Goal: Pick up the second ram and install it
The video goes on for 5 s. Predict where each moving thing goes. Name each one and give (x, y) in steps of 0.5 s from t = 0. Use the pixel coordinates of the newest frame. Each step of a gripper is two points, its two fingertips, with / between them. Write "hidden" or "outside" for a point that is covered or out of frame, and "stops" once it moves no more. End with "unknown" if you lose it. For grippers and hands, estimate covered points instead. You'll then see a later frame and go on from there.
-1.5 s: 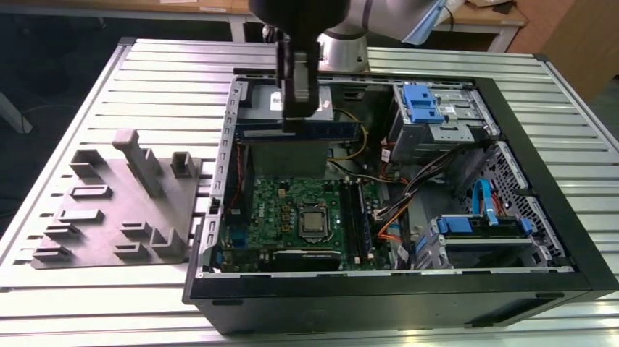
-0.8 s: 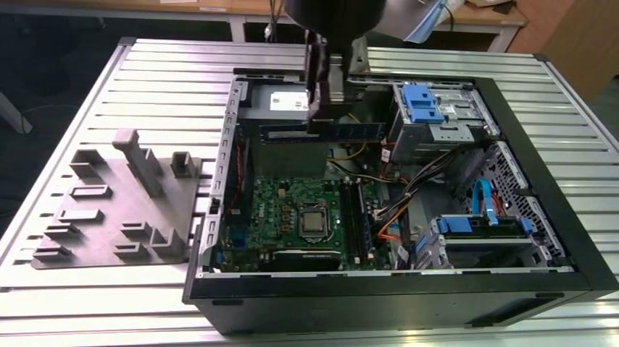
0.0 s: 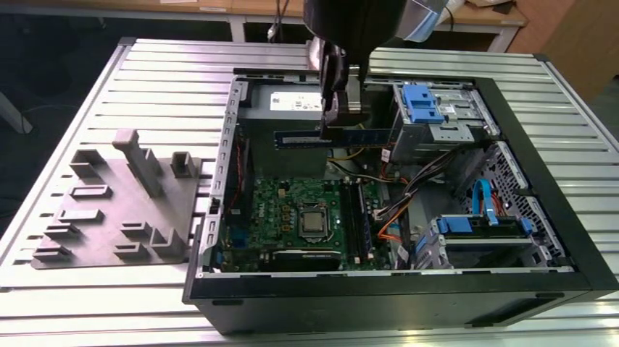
blue RAM stick: (333, 138) (331, 140) (330, 142) (329, 144) (328, 146) (328, 146) (329, 148) (330, 151) (331, 154) (333, 157) (334, 159)
gripper: (331, 135)/(331, 135) (331, 135)/(331, 135) (329, 138)/(329, 138) (326, 141)/(326, 141) (326, 142)/(326, 142) (327, 141)/(327, 141) (326, 144)/(326, 144) (326, 148)/(326, 148) (328, 151)/(328, 151) (331, 153)/(331, 153) (333, 155)/(333, 155)

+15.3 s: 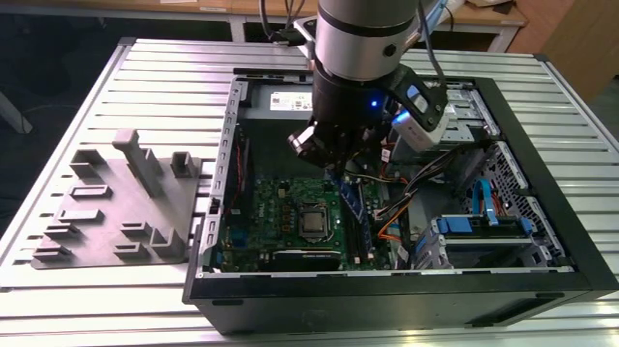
blue RAM stick: (338, 182) (338, 183) (338, 183) (338, 184) (338, 184) (338, 184) (338, 184) (344, 184) (354, 185) (365, 186) (372, 187)
gripper: (337, 172)/(337, 172) (337, 173)/(337, 173) (338, 173)/(338, 173) (338, 174)/(338, 174) (339, 174)/(339, 174) (339, 175)/(339, 175) (339, 175)/(339, 175) (346, 175)/(346, 175) (354, 175)/(354, 175) (363, 175)/(363, 175) (372, 176)/(372, 176)

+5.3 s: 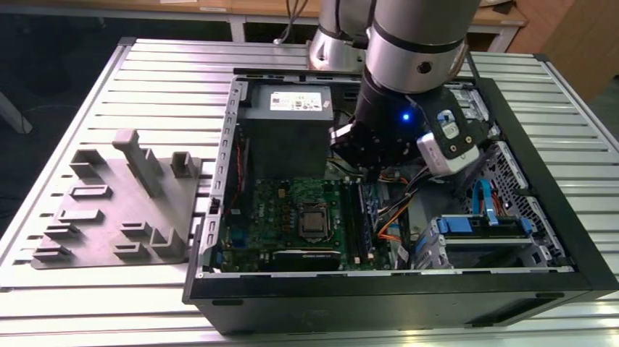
blue RAM stick: (372, 188) (371, 190) (369, 192) (367, 195) (365, 198) (363, 200) (361, 202) (358, 204) (357, 206) stops
gripper: (372, 178)/(372, 178) (370, 182)/(370, 182) (369, 184)/(369, 184) (368, 187)/(368, 187) (367, 191)/(367, 191) (365, 194)/(365, 194) (361, 196)/(361, 196) (359, 199)/(359, 199) (357, 201)/(357, 201) stops

